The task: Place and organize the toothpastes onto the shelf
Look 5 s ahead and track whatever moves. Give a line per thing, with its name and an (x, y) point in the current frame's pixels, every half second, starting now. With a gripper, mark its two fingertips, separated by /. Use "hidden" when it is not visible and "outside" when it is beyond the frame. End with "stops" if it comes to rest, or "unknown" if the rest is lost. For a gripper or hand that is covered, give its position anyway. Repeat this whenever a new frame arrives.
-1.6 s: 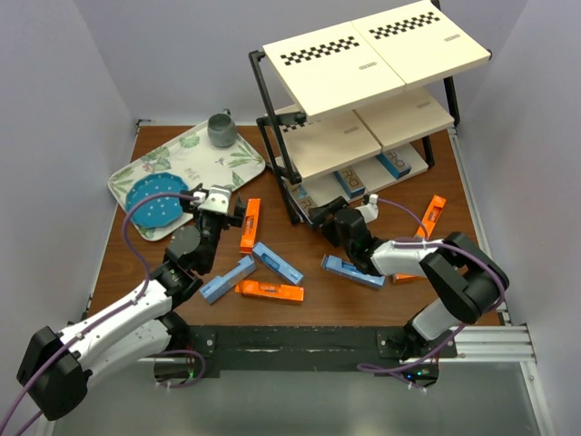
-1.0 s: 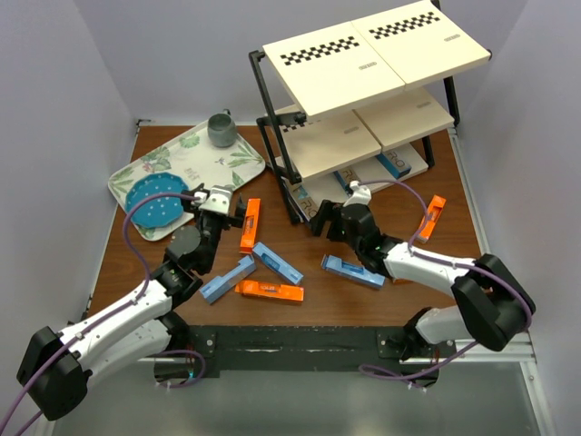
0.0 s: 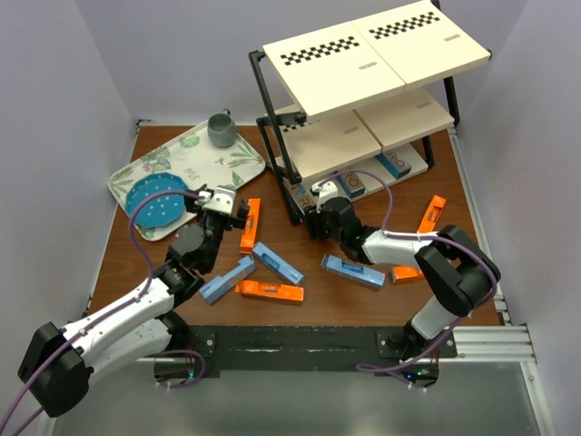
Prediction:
robot's right gripper: (307, 224)/(320, 219) (307, 217)/(320, 212) (304, 215)/(319, 210) (300, 216)/(323, 209) (307, 211)/(335, 202) (323, 220)/(353, 212) (316, 241)/(343, 229) (291, 275)/(312, 257) (288, 275)/(304, 261) (287, 275)/(300, 263) (292, 281)/(304, 269)

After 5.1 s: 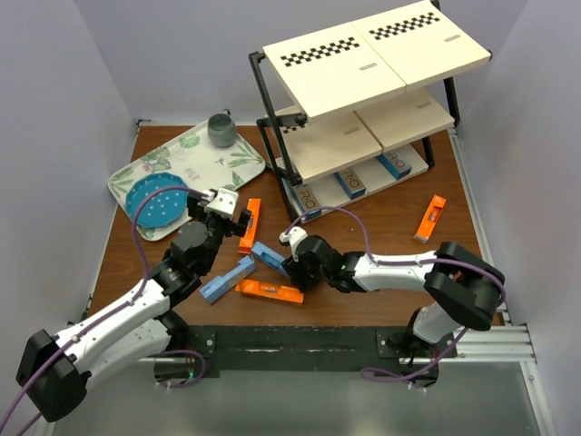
light blue toothpaste box: (276, 262) (277, 264) (298, 239) (326, 204) (336, 172) (334, 150) (333, 149) (332, 148) (332, 148) (331, 147) (323, 145)
robot's right gripper: (292, 281)/(304, 270) (291, 279)/(298, 271) (307, 263)/(315, 257) (335, 227)/(343, 224) (344, 196)/(350, 198) (334, 166)/(338, 172) (331, 160)/(336, 170) (335, 163)/(351, 180) (324, 174)/(353, 169) (329, 167)/(348, 162) (324, 162)/(336, 158)

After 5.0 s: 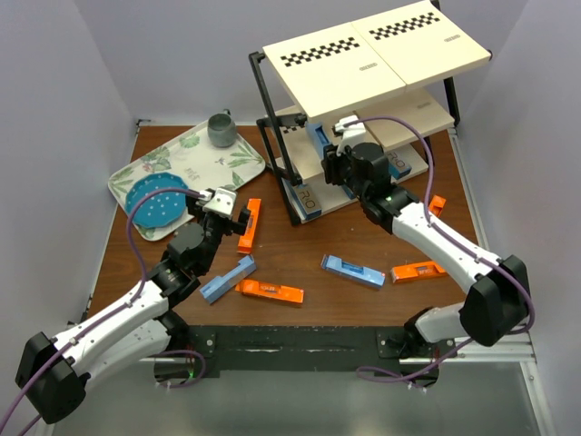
light blue toothpaste box: (228, 279) (228, 279) (228, 279) (228, 279) (228, 279) (228, 279) (224, 278) (230, 267) (246, 244) (259, 228) (261, 224)
robot's left gripper: (211, 189)/(245, 201) (211, 189)/(245, 201) (213, 190)/(247, 203) (227, 212)/(257, 227) (235, 244)/(262, 256) (236, 265)/(261, 275) (238, 263)/(252, 266) (232, 249)/(246, 248) (247, 222)/(260, 214) (254, 207)/(264, 196) (256, 201)/(266, 191)
robot's right gripper: (324, 162)/(336, 157) (315, 159)/(327, 154) (316, 164)/(343, 154) (335, 200)/(365, 187) (340, 214)/(370, 202) (339, 219)/(368, 206) (337, 219)/(366, 206) (320, 224)/(345, 211) (262, 260)/(286, 241) (248, 257)/(272, 244) (250, 255)/(264, 248)

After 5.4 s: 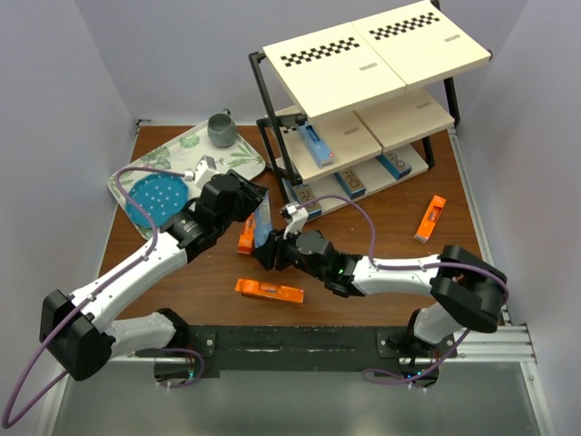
light blue toothpaste box: (262, 221) (268, 208) (260, 203) (253, 202) (249, 198) (245, 195) (241, 194) (241, 197) (242, 200) (254, 198) (298, 183)
robot's left gripper: (257, 199)/(266, 189) (242, 191)/(266, 180) (232, 190)/(255, 195) (252, 197)/(262, 204) (256, 198)/(260, 200) (249, 194)/(255, 193) (238, 197)/(245, 188) (239, 203)/(246, 192) (239, 201)/(245, 191) (219, 195)/(237, 180) (186, 199)/(214, 189)
robot's right gripper: (252, 252)/(262, 247) (258, 241)/(267, 237) (253, 238)/(258, 234) (250, 239)/(254, 235) (250, 241)/(254, 237) (249, 239)/(259, 229) (247, 236)/(267, 214) (243, 227)/(262, 209) (246, 220)/(255, 212) (256, 220)/(266, 213) (308, 195)/(318, 192)

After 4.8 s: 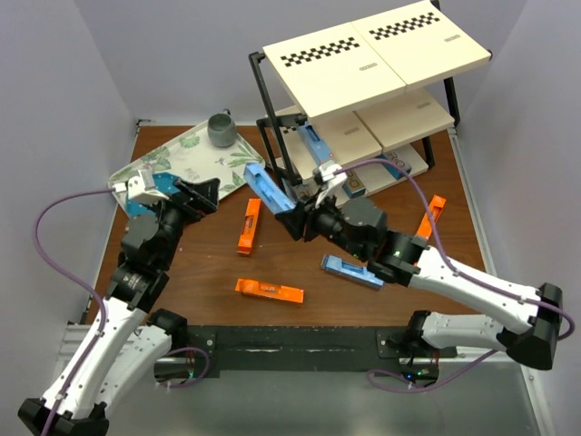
light blue toothpaste box: (271, 192) (334, 170) (365, 149) (365, 130) (367, 128) (371, 127) (372, 127) (372, 127) (370, 127) (364, 128) (361, 127)
robot's left gripper: (192, 189)/(217, 179) (192, 208)/(221, 201) (182, 204)/(214, 198) (177, 200)/(211, 195) (177, 199)/(211, 195) (177, 200)/(211, 195) (178, 200)/(212, 195) (179, 201)/(213, 196) stops
robot's right gripper: (277, 213)/(287, 207) (333, 188)/(344, 188) (371, 154)/(377, 160) (364, 135)/(369, 141) (372, 132)/(377, 142) (379, 134)/(394, 148) (381, 144)/(406, 145) (374, 143)/(398, 141) (372, 144)/(384, 141) (366, 142)/(377, 138) (361, 143)/(378, 137)

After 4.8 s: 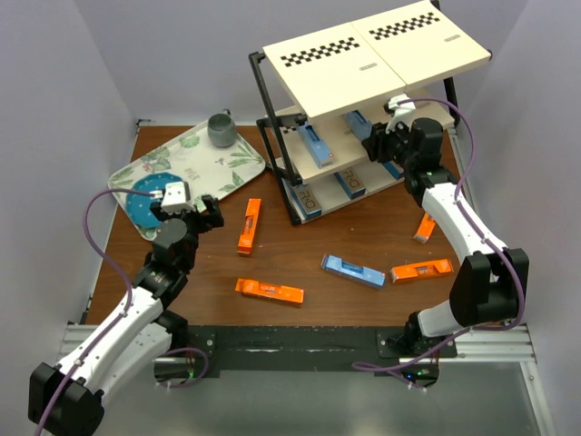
light blue toothpaste box: (353, 271) (353, 271) (353, 271) (353, 271) (352, 272) (349, 274) (346, 276) (343, 277) (370, 232) (392, 187) (403, 146)
robot's left gripper: (182, 202)/(215, 198) (188, 200)/(221, 199) (210, 199)/(242, 206) (212, 198)/(244, 207) (213, 199)/(245, 209) (218, 201)/(249, 212) (222, 203)/(253, 215) stops
robot's right gripper: (364, 142)/(375, 137) (365, 150)/(391, 141) (372, 215)/(402, 211) (362, 259)/(391, 264) (343, 268)/(371, 270) (334, 290)/(360, 291) (336, 303)/(360, 297) (339, 302)/(352, 298) (353, 268)/(366, 267) (395, 207)/(410, 208) (415, 157)/(429, 158)

